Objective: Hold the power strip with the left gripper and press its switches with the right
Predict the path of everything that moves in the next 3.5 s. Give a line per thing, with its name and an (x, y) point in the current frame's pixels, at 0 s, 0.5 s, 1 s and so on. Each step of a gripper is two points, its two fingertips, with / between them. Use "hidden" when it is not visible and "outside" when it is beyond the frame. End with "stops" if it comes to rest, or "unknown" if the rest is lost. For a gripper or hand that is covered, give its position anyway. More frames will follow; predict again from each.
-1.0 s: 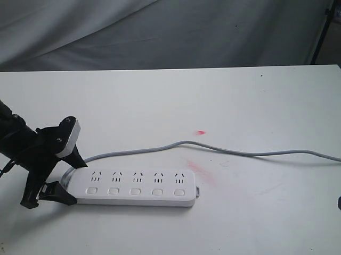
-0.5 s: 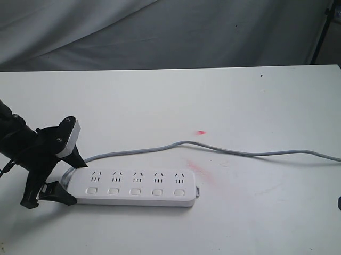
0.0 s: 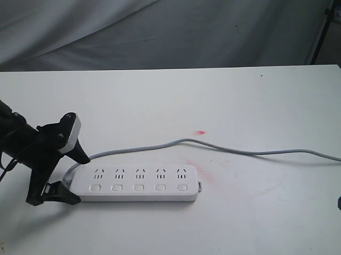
robot's left gripper: (91, 153)/(85, 190) (81, 126)/(81, 171) outside/(46, 48) outside outside outside outside outside

